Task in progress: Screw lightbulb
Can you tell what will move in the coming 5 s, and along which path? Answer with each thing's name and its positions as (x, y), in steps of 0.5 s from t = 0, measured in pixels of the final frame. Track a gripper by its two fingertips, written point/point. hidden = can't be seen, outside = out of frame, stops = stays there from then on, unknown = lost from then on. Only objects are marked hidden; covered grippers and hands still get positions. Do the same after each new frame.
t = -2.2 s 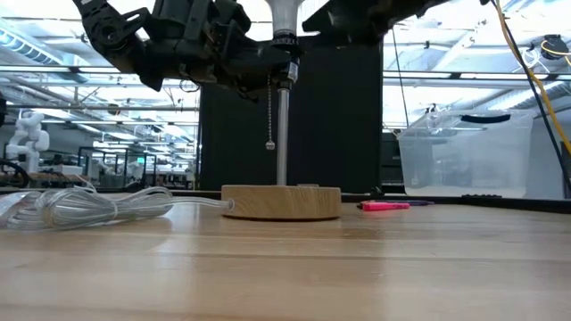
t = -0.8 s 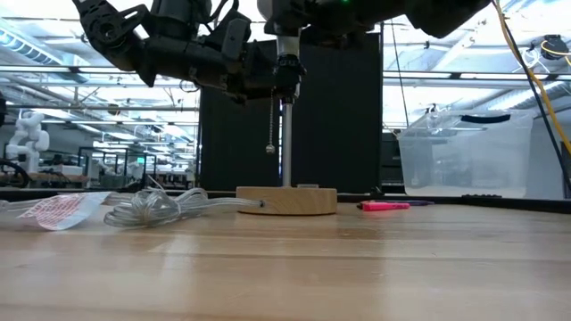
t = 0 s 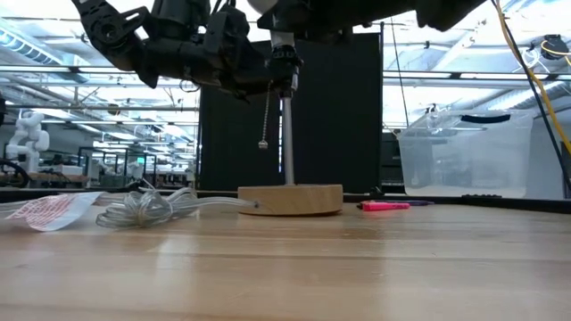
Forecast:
table lamp with wooden base: (287, 135) (287, 130) (283, 128) (283, 129) (285, 132) (297, 131) (303, 132) (305, 131) (310, 129) (303, 131) (291, 133)
white lightbulb: (279, 8) (273, 3) (277, 0) (279, 1) (288, 5) (295, 5) stops
bundled power cord with tag: (128, 210) (113, 210) (94, 210) (96, 210) (106, 210) (131, 208) (134, 207) (129, 208) (128, 208) (124, 208) (117, 208)
robot's left gripper: (294, 89)/(292, 79) (292, 77)/(283, 65) (289, 71)/(276, 56) (290, 74)/(280, 61) (294, 89)/(292, 79) (282, 117)/(285, 113) (288, 99)/(285, 89) (292, 88)/(289, 70) (305, 79)/(303, 61) (319, 87)/(323, 70) (319, 96)/(322, 89)
robot's right gripper: (260, 20)/(275, 27) (253, 6)/(258, 17) outside/(256, 4) outside outside/(276, 17) (274, 4)/(289, 17) (274, 8)/(290, 22) stops

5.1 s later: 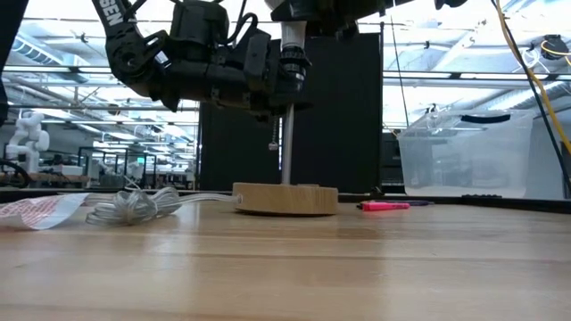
white lightbulb: (294, 6) (293, 7) (293, 8) (293, 9) (293, 10) (290, 16) (289, 20) (289, 22) (288, 21) (285, 17) (280, 12)
bundled power cord with tag: (115, 208) (116, 208) (118, 208) (118, 208) (120, 208) (128, 208) (134, 208) (137, 208) (137, 208) (138, 208) (132, 208)
robot's left gripper: (318, 99)/(321, 93) (318, 101)/(320, 96) (317, 104)/(320, 98) (317, 104)/(320, 98) (317, 105)/(320, 99) (311, 108)/(316, 104) (306, 112)/(312, 109) (307, 115)/(310, 114) (308, 116)/(310, 115) (313, 114)/(315, 112) (313, 111)/(312, 110)
robot's right gripper: (273, 12)/(288, 25) (271, 1)/(286, 17) (271, 8)/(288, 30) (279, 17)/(302, 38) (302, 32)/(336, 47) (281, 25)/(312, 36) (276, 31)/(302, 39) (280, 30)/(305, 37) (276, 29)/(297, 38) (282, 28)/(294, 35) (269, 29)/(276, 37)

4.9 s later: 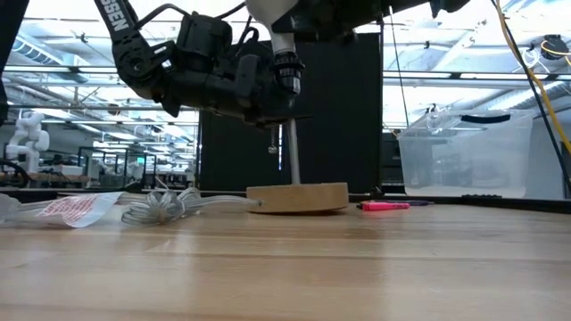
white lightbulb: (277, 14) (286, 8) (287, 8) (288, 9) (288, 9) (287, 10) (286, 10) (286, 6) (288, 4) stops
bundled power cord with tag: (137, 208) (117, 209) (116, 209) (116, 209) (116, 209) (116, 209) (116, 209) (113, 209) (104, 209) (97, 209) (98, 209)
robot's right gripper: (274, 32)/(283, 39) (280, 26)/(286, 36) (314, 14)/(322, 30) (301, 43)/(318, 55) (296, 37)/(321, 48) (278, 30)/(300, 46) (274, 30)/(285, 38) (274, 23)/(281, 33) (276, 12)/(273, 24) outside/(282, 13) outside

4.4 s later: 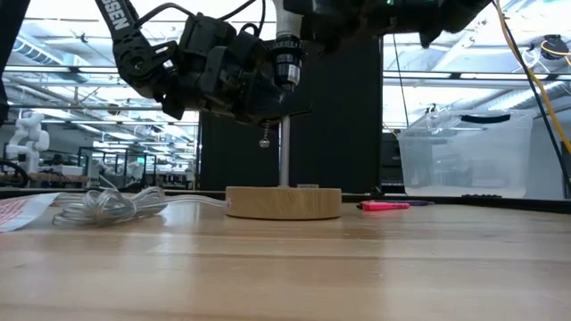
bundled power cord with tag: (96, 209) (98, 209) (99, 209) (100, 209) (104, 209) (115, 208) (121, 208) (122, 208) (119, 208) (109, 209) (102, 209)
robot's right gripper: outside/(277, 16) outside (299, 9)/(312, 21) (306, 38)/(329, 47) (309, 38)/(331, 50) (308, 28)/(330, 39) (284, 32)/(309, 48) (276, 31)/(292, 43) (276, 28)/(287, 38) (268, 28)/(270, 41) (269, 15)/(273, 32)

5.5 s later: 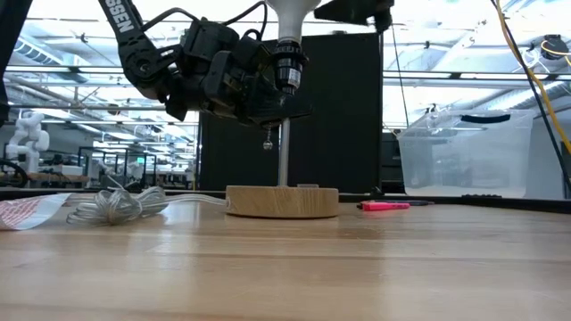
white lightbulb: (292, 4) (293, 6) (294, 7) (291, 8) (280, 6) (272, 4) (278, 4) (281, 4) (286, 6) (291, 11) (292, 13)
bundled power cord with tag: (101, 209) (106, 209) (111, 209) (113, 209) (108, 209) (100, 209) (88, 209) (88, 209) (99, 209) (119, 208) (125, 208)
robot's left gripper: (307, 112)/(306, 110) (309, 113)/(308, 112) (310, 116)/(310, 114) (311, 115)/(310, 114) (308, 111)/(307, 110) (299, 106)/(297, 104) (296, 106)/(293, 105) (296, 107)/(294, 106) (305, 113)/(304, 111) (311, 121)/(311, 121) (312, 121)/(312, 120)
robot's right gripper: outside/(313, 13) (302, 15)/(325, 32) (277, 18)/(306, 30) (273, 19)/(295, 27) (265, 20)/(280, 28) (260, 22)/(264, 33) (261, 23)/(264, 41) (288, 8)/(299, 25) (315, 11)/(338, 23) (286, 32)/(320, 41) (277, 36)/(308, 46)

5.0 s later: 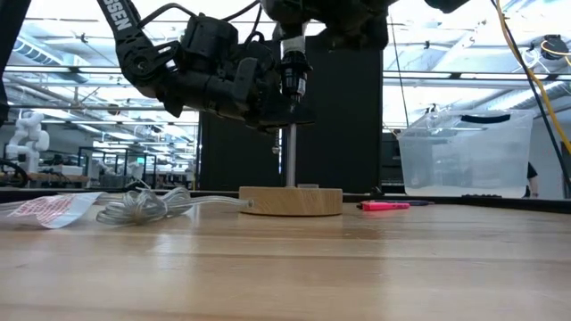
table lamp with wooden base: (291, 137) (291, 137) (289, 135) (285, 133) (281, 130) (275, 130) (272, 130) (273, 130) (281, 133) (291, 139) (290, 141)
white lightbulb: (292, 13) (287, 12) (280, 10) (270, 7) (259, 4) (270, 3) (276, 3) (277, 3) (283, 7) (289, 21) (287, 25)
bundled power cord with tag: (125, 208) (125, 208) (122, 208) (111, 208) (101, 209) (90, 209) (84, 209) (85, 209) (98, 209) (139, 209) (147, 209)
robot's left gripper: (312, 121)/(312, 120) (312, 120)/(312, 119) (311, 116)/(311, 115) (307, 111)/(306, 110) (295, 106)/(292, 105) (292, 108)/(289, 106) (293, 110)/(291, 108) (294, 110)/(291, 109) (304, 117)/(303, 115) (310, 126)/(311, 126) (305, 129)/(307, 129)
robot's right gripper: (277, 36)/(308, 46) (278, 35)/(293, 39) (276, 33)/(291, 36) (267, 32)/(280, 36) (251, 28)/(262, 34) (252, 9)/(270, 26) (272, 12)/(291, 29) outside/(361, 1) outside/(363, 21) (303, 19)/(323, 36) (274, 29)/(295, 43)

